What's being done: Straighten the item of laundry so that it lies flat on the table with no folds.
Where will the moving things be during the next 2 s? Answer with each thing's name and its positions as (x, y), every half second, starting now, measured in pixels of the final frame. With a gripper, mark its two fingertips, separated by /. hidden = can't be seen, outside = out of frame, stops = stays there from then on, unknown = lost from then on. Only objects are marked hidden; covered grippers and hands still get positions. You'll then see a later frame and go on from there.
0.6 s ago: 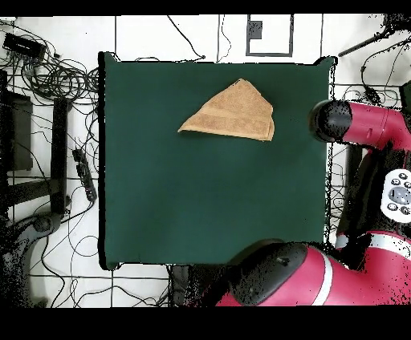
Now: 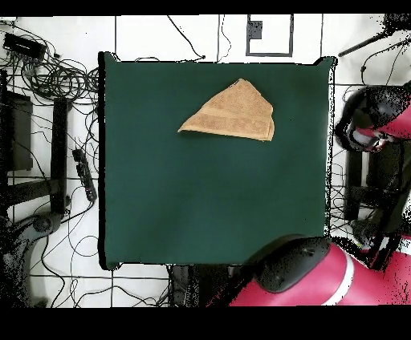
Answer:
gripper: (350, 140)/(363, 147) (395, 143)/(408, 152) (398, 133)/outside (369, 101)/(385, 107) (364, 98)/(379, 104)

